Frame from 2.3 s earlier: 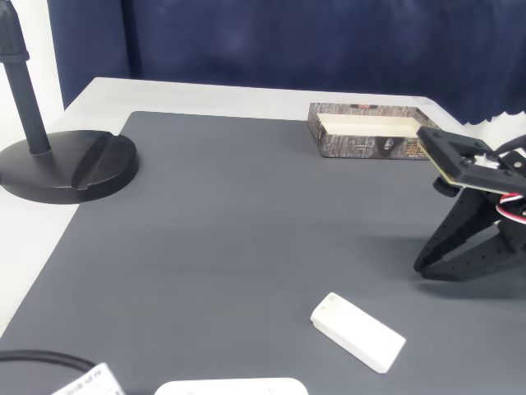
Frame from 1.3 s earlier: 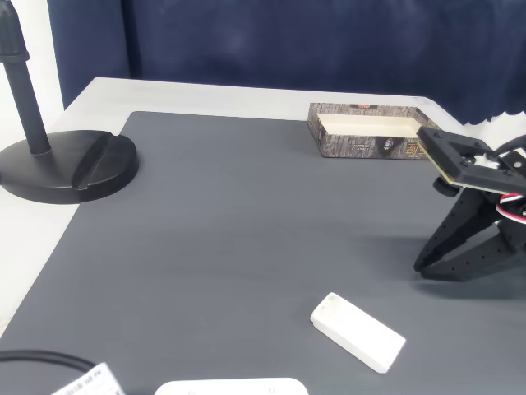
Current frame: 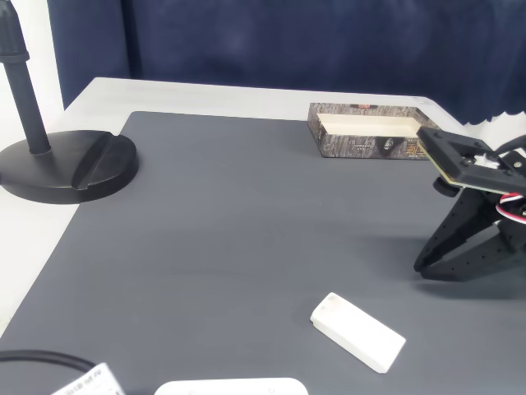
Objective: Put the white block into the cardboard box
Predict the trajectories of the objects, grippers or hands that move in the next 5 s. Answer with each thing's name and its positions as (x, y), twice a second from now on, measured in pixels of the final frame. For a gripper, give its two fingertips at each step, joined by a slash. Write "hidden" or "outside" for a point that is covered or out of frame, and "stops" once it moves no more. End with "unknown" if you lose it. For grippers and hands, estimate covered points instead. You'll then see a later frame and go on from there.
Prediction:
black robot gripper: (417, 268)/(423, 275) (428, 284)/(435, 290) (427, 289)/(435, 296) (408, 280)/(416, 287) (394, 281)/(401, 290) (382, 290)/(388, 300) (371, 299)/(375, 310) (369, 304)/(369, 318) (372, 305)/(367, 327) (375, 306)/(366, 335) (375, 300)/(361, 334)

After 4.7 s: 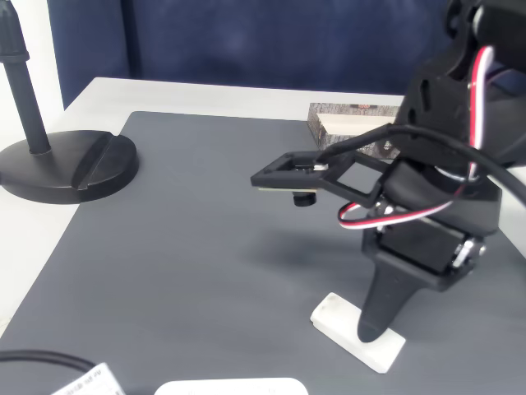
white block: (358, 332) (358, 332) (358, 332) (358, 332) (358, 332) (358, 332) (358, 332) (358, 332) (359, 332) (359, 330) (376, 309)
black robot gripper: (376, 306)/(365, 338) (373, 296)/(358, 331) (368, 299)/(351, 337) (364, 307)/(344, 348) (363, 311)/(341, 354) (362, 315)/(339, 360) (361, 317)/(337, 362) (361, 317)/(339, 357) (361, 319)/(341, 352) (361, 321)/(344, 348) (377, 300)/(361, 325)

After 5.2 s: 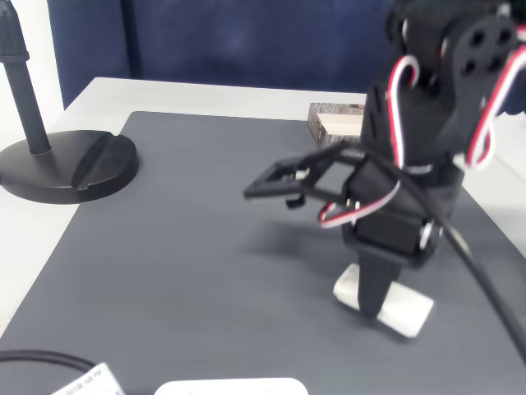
white block: (383, 301) (385, 229) (387, 157) (387, 100) (384, 104) (381, 107) (377, 112) (372, 120) (368, 127) (365, 131) (364, 134)
black robot gripper: (384, 291)/(368, 316) (385, 221)/(372, 240) (387, 151)/(375, 165) (387, 95)/(378, 105) (382, 97)/(379, 110) (377, 99)/(380, 115) (372, 103)/(379, 120) (367, 110)/(374, 127) (362, 117)/(370, 134) (361, 104)/(371, 124) (362, 87)/(373, 111)

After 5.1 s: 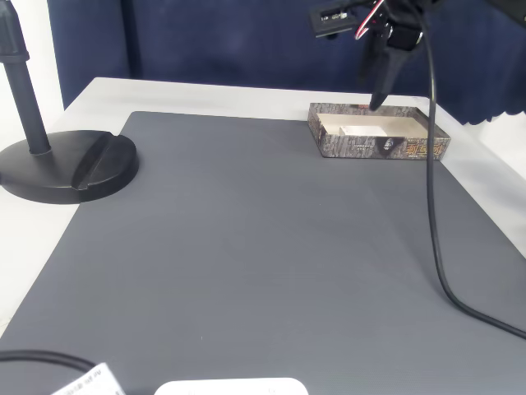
black robot gripper: (362, 83)/(373, 109) (368, 70)/(372, 80) (389, 128)/(393, 136) (409, 183)/(413, 188) (425, 223)/(432, 230) (433, 252)/(441, 258) (427, 261)/(434, 268) (421, 271)/(428, 278) (424, 279)/(431, 286) (433, 285)/(440, 292) (438, 289)/(445, 295)

